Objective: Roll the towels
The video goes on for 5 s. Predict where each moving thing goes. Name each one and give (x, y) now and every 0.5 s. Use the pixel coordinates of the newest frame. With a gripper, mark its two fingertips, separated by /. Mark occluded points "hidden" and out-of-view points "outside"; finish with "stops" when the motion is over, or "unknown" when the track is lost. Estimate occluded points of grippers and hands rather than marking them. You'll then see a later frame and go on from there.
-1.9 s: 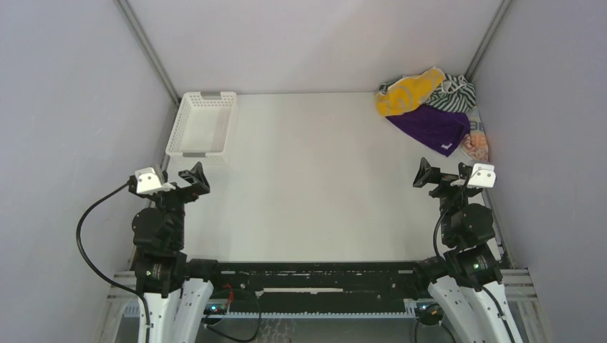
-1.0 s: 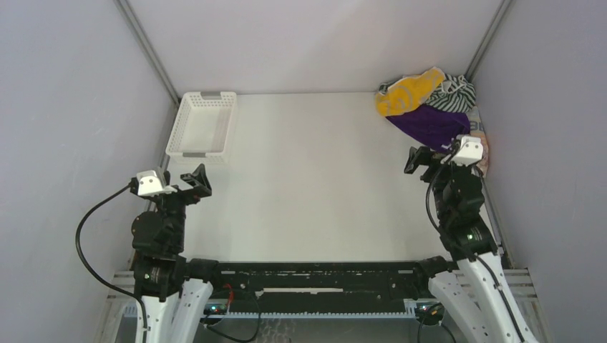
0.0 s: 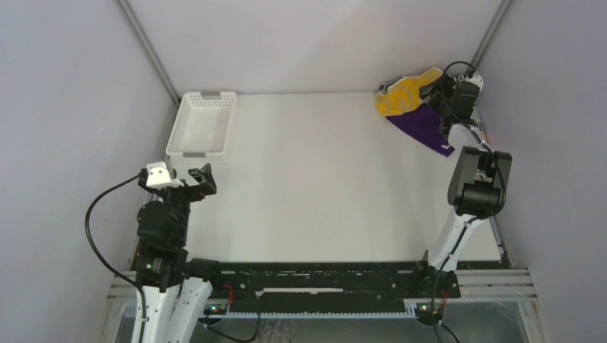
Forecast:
yellow and grey patterned towel: (409, 93) (409, 93) (393, 99) (353, 116) (312, 133) (300, 153) (308, 175) (316, 196) (316, 196) (316, 196) (309, 193)
robot's left gripper: (176, 168)/(208, 162) (178, 168)/(209, 163) (176, 168)/(208, 163) (174, 169)/(207, 165) (181, 169)/(213, 168) (210, 171)/(235, 169) (238, 185)/(258, 177) (251, 186)/(266, 183) (258, 191)/(270, 191) (268, 192)/(269, 192) (251, 160)/(251, 160)
robot's right gripper: (422, 88)/(436, 101) (420, 90)/(428, 101) (416, 96)/(416, 96) (385, 52)/(386, 52) (319, 56)/(319, 56) (346, 162)/(347, 162) (374, 171)/(393, 176) (363, 166)/(387, 166) (362, 168)/(386, 166) (364, 165)/(388, 165) (371, 162)/(392, 164)

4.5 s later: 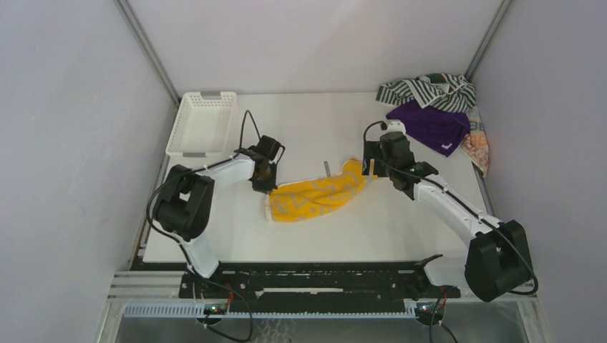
yellow and grey patterned towel: (316, 196) (308, 193) (300, 189) (292, 186) (291, 185) (295, 179) (302, 166) (313, 190) (319, 194) (319, 181) (319, 177)
robot's left gripper: (268, 192)/(268, 192) (247, 155)/(247, 155) (244, 180)/(244, 180) (242, 179)/(242, 179) (242, 179)/(242, 179) (230, 168)/(230, 168) (201, 143)/(201, 143) (228, 167)/(228, 167) (252, 173)/(252, 173) (252, 151)/(254, 151) (241, 137)/(256, 134)
robot's right gripper: (366, 164)/(390, 164) (368, 160)/(388, 162) (342, 157)/(355, 155) (350, 168)/(361, 166) (349, 170)/(356, 168) (360, 155)/(360, 155) (400, 116)/(401, 115) (393, 157)/(393, 157) (385, 168)/(386, 168) (381, 144)/(382, 145) (379, 141)/(391, 142)

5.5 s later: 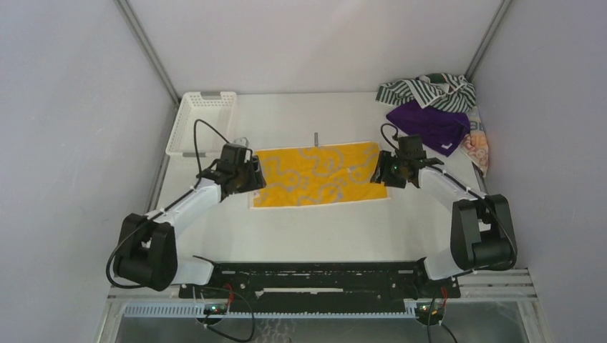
robot's left gripper: (250, 185)/(265, 182) (256, 199)/(268, 196) (254, 206)/(266, 203) (251, 200)/(265, 196) (248, 155)/(261, 153) (247, 157)/(257, 156) (249, 157)/(258, 156) (251, 160)/(259, 159) stops
robot's right gripper: (372, 180)/(385, 183) (375, 186)/(386, 191) (381, 190)/(391, 196) (380, 182)/(392, 187) (384, 152)/(395, 155) (380, 153)/(390, 154) (376, 157)/(386, 158) (376, 154)/(385, 155) (374, 146)/(383, 147) stops

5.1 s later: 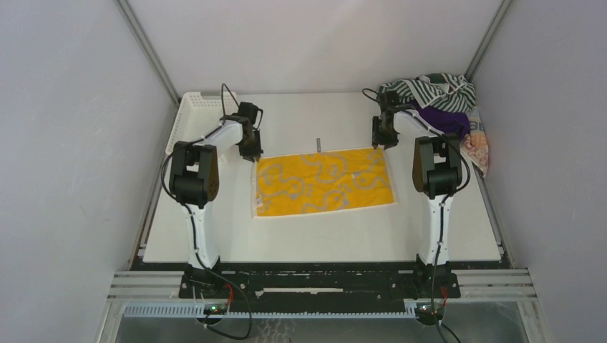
robot's left gripper: (254, 160)/(257, 160) (254, 160)/(257, 160) (254, 160)/(257, 160) (256, 160)/(256, 160) (255, 156)/(255, 156) (253, 146)/(253, 146) (249, 161)/(249, 161) (248, 177)/(248, 177) (248, 189)/(248, 189) (247, 174)/(247, 174) (248, 164)/(248, 164)
robot's right gripper: (377, 148)/(385, 148) (379, 147)/(388, 147) (378, 147)/(386, 146) (381, 148)/(382, 148) (386, 152)/(386, 152) (389, 140)/(389, 140) (391, 154)/(391, 154) (395, 167)/(395, 168) (395, 181)/(395, 181) (394, 166)/(394, 166) (394, 158)/(394, 158)

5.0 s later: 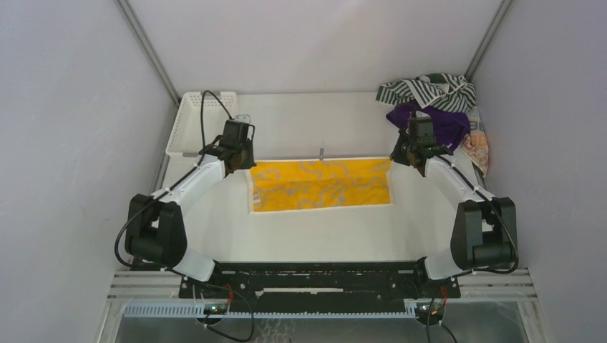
yellow and grey patterned towel: (321, 185) (321, 192) (322, 192) (322, 192) (322, 193) (322, 194) (322, 194) (323, 196) (324, 198) stops
robot's left gripper: (248, 162)/(248, 162) (248, 179)/(248, 179) (250, 187)/(250, 187) (250, 188)/(250, 188) (249, 195)/(249, 195) (250, 199)/(250, 199) (249, 195)/(249, 195) (251, 202)/(251, 202) (251, 202)/(251, 202) (250, 200)/(250, 200) (252, 211)/(252, 211)
robot's right gripper: (394, 156)/(395, 156) (393, 173)/(394, 173) (394, 183)/(394, 183) (395, 180)/(395, 180) (393, 182)/(393, 182) (393, 188)/(393, 188) (394, 184)/(395, 184) (394, 190)/(395, 190) (395, 190)/(398, 191) (397, 186)/(399, 187) (396, 192)/(398, 193)

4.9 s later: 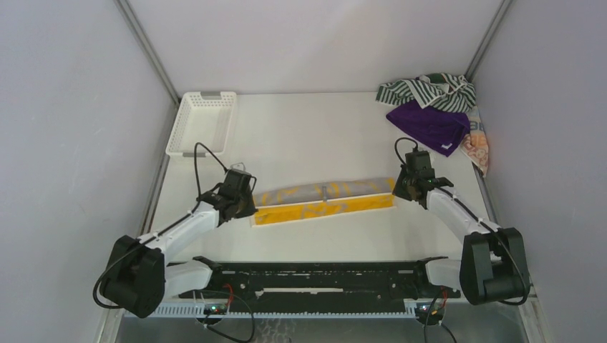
robot's left gripper: (252, 209)/(252, 209) (249, 214)/(257, 211) (250, 202)/(260, 199) (265, 201)/(270, 199) (264, 208)/(268, 206) (264, 193)/(268, 191) (265, 190)/(268, 189) (264, 189)/(269, 186) (262, 188)/(266, 186) (260, 190)/(265, 187) (256, 178)/(267, 174)
robot's right gripper: (396, 191)/(398, 192) (392, 193)/(401, 197) (378, 185)/(388, 188) (374, 189)/(384, 192) (382, 188)/(389, 192) (373, 175)/(379, 179) (382, 167)/(387, 173) (379, 158)/(384, 163) (379, 164)/(383, 169) (384, 161)/(389, 166) (395, 166)/(404, 170)

